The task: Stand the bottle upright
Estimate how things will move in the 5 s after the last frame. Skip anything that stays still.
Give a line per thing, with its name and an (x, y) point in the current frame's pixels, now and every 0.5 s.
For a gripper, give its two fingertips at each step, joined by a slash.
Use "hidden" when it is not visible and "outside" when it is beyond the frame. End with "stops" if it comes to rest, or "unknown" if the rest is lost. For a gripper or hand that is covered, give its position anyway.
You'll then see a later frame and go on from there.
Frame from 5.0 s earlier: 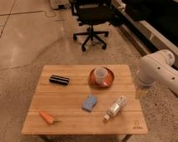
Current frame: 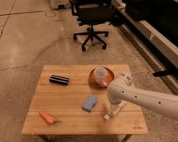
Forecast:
clear plastic bottle with white cap: (115, 108) (115, 107) (115, 106) (114, 105) (114, 104) stops
robot's right gripper: (112, 113)/(106, 98) (111, 113)/(106, 98) (111, 114)/(106, 99) (110, 111)/(105, 98) (109, 104)/(108, 101) (109, 104)/(107, 99) (110, 110)/(105, 94) (113, 109)/(106, 91) (113, 111)/(106, 93) (112, 111)/(106, 95) (110, 108)/(108, 103)

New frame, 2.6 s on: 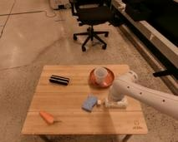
robot's right gripper: (108, 106)/(106, 98) (112, 110)/(105, 92) (113, 110)/(106, 92) (112, 111)/(106, 94) (111, 110)/(106, 97) (109, 108)/(108, 104) (110, 108)/(107, 102) (109, 107)/(107, 101) (109, 107)/(107, 101) (109, 106)/(107, 100) (109, 103)/(108, 98)

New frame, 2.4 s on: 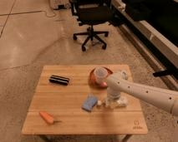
clear plastic bottle with white cap: (113, 103) (113, 103) (113, 102) (113, 102) (112, 101) (112, 101) (112, 101) (112, 100) (111, 100) stops
robot's right gripper: (110, 108)/(108, 103) (110, 108)/(108, 102) (109, 108)/(107, 102) (109, 107)/(107, 101) (110, 106)/(107, 100) (110, 104)/(108, 98) (109, 102)/(108, 100) (108, 102)/(108, 100) (108, 102)/(107, 100) stops

